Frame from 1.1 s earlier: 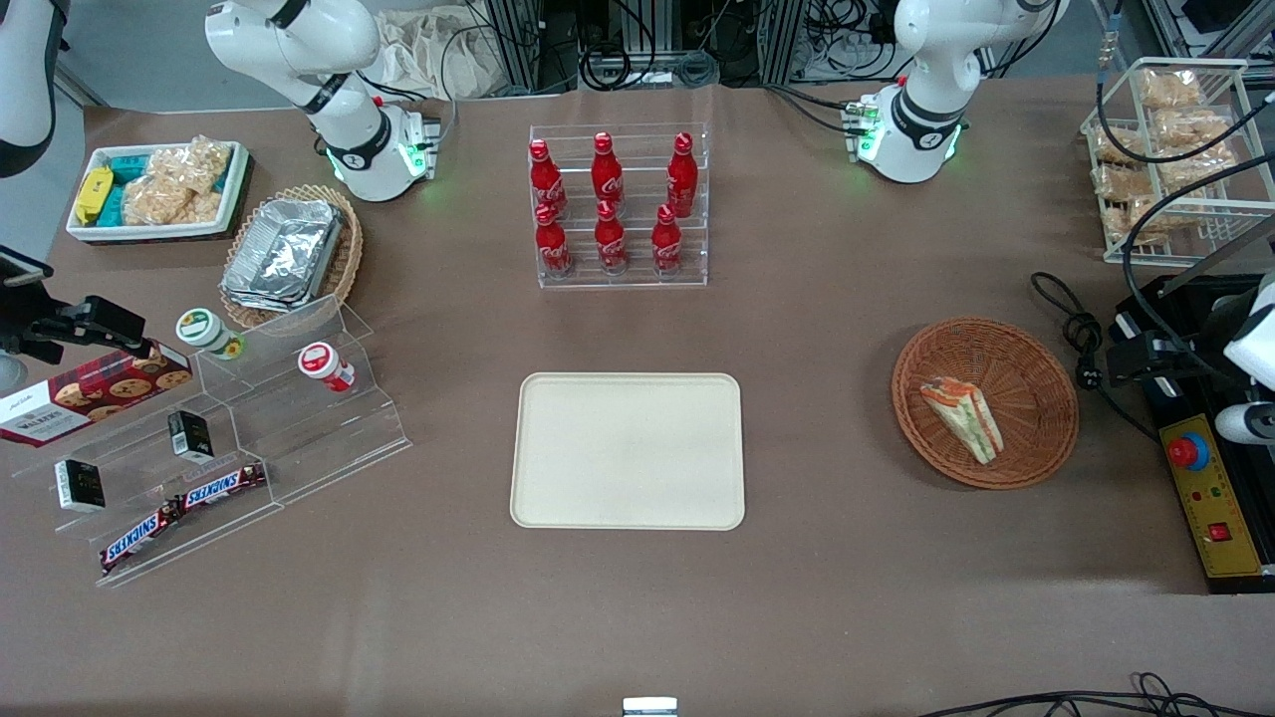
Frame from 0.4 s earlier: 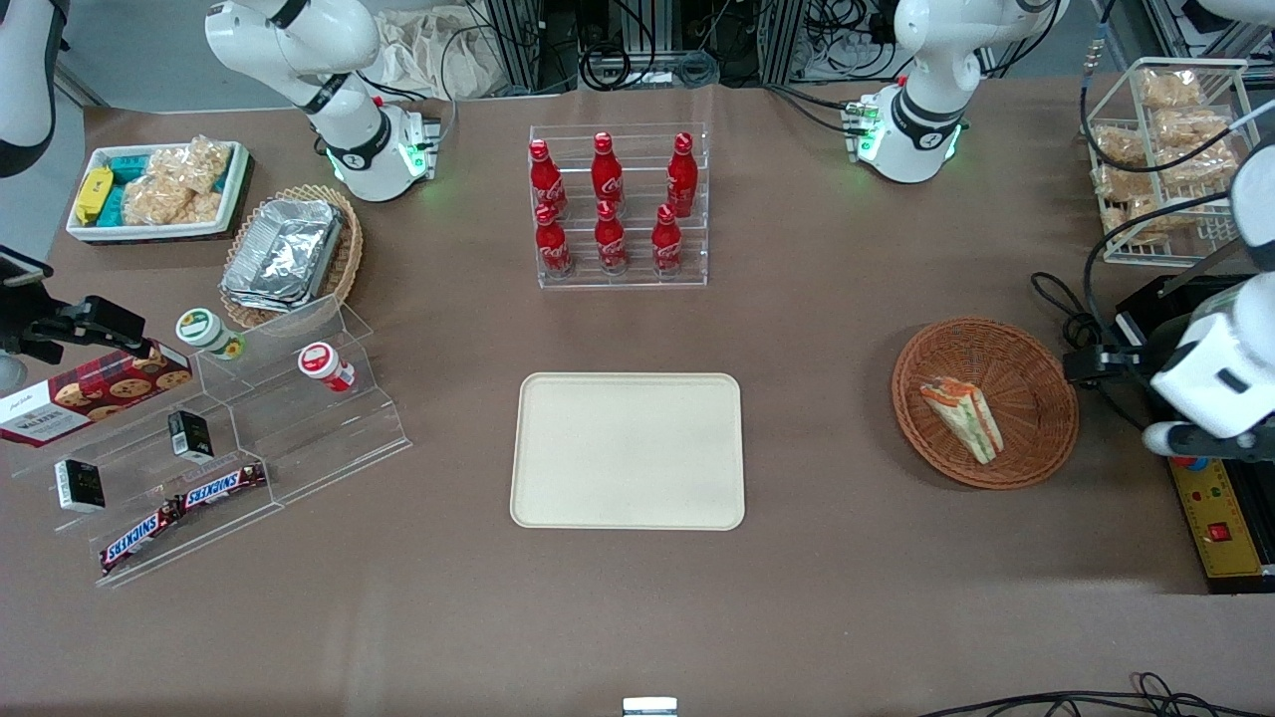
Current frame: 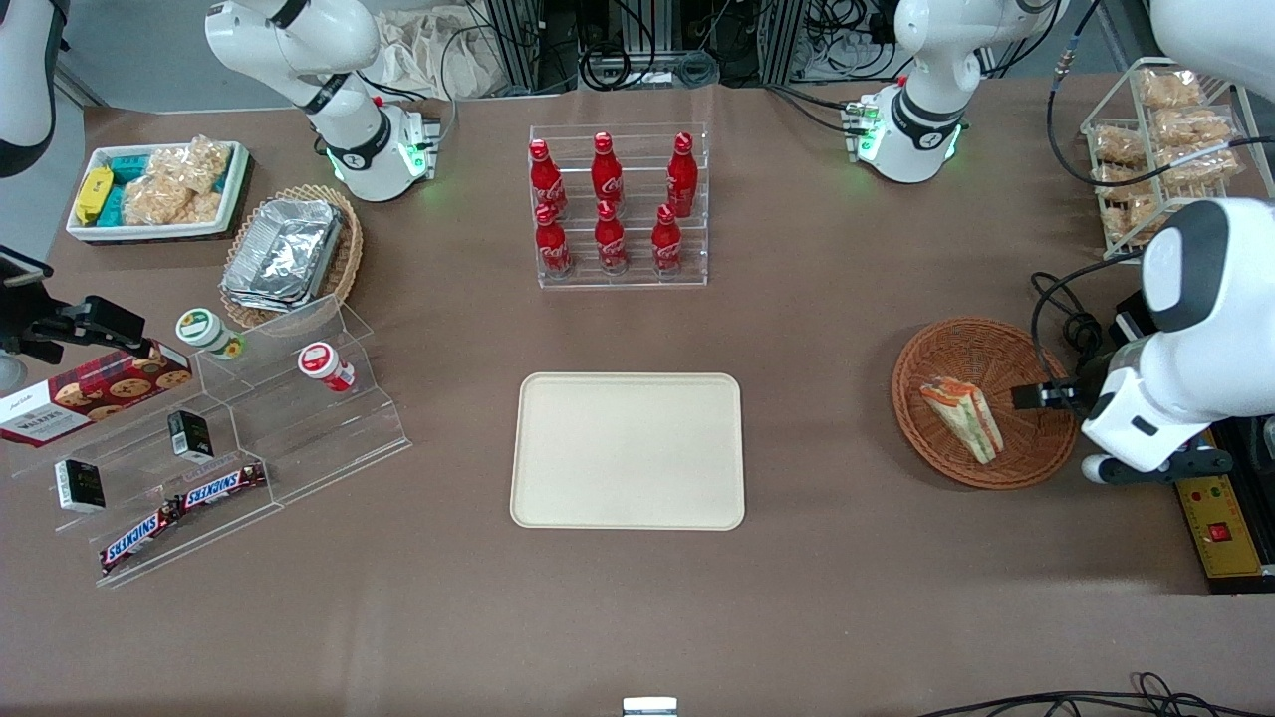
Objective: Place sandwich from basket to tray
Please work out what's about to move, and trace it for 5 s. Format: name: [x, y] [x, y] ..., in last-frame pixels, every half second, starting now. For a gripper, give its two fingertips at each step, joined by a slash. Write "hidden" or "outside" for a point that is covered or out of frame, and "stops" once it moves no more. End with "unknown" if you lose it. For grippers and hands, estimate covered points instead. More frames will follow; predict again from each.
wrapped triangular sandwich: [962, 416] [962, 416] [962, 416] [962, 416] [964, 414] [1011, 378] hidden hidden hidden hidden hidden
gripper: [1019, 412]/[1087, 403] [978, 433]/[1035, 414] [955, 448]/[1002, 424] [954, 438]/[1000, 416] [965, 431]/[985, 422] [1014, 392]/[1026, 387] [1055, 378]/[1068, 376] [801, 414]/[812, 416] [719, 446]/[729, 447] [699, 464]/[712, 466] [702, 449]/[753, 452]

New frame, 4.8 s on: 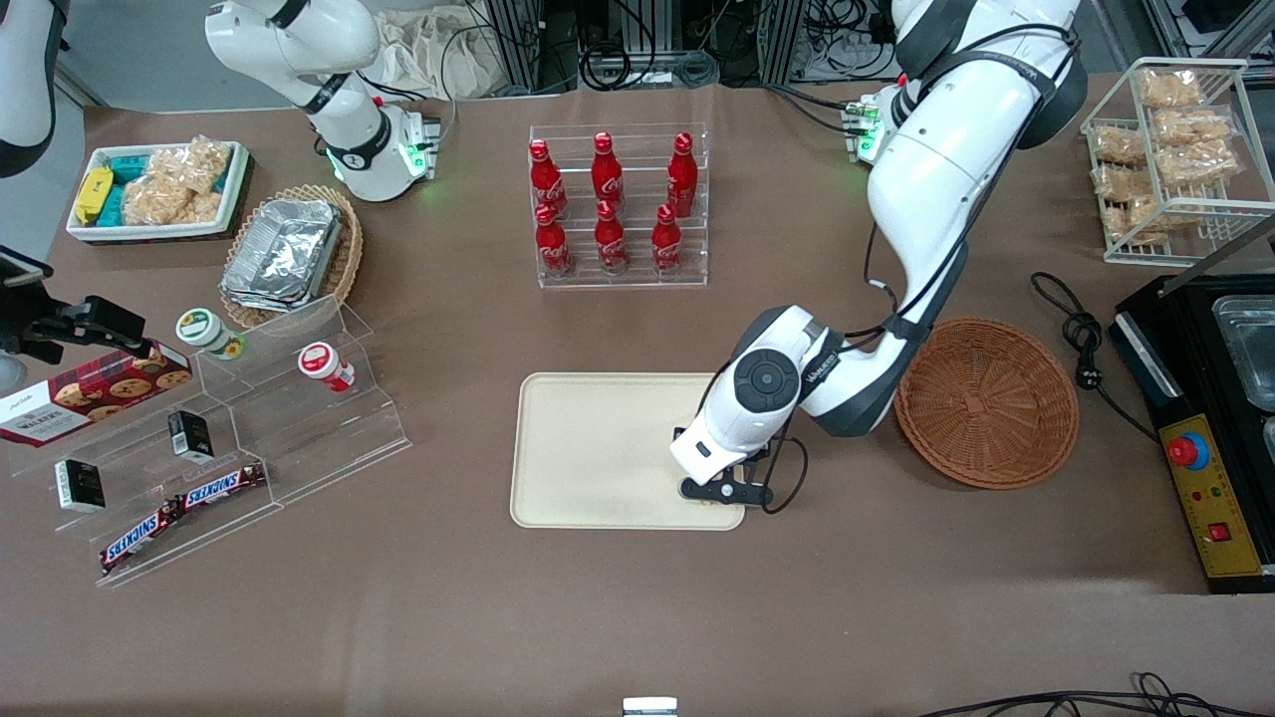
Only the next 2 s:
gripper: [693, 461]/[728, 464] [729, 438]/[794, 439] [883, 390]/[963, 392] [1018, 364]/[1105, 360] [1083, 355]/[1175, 350]

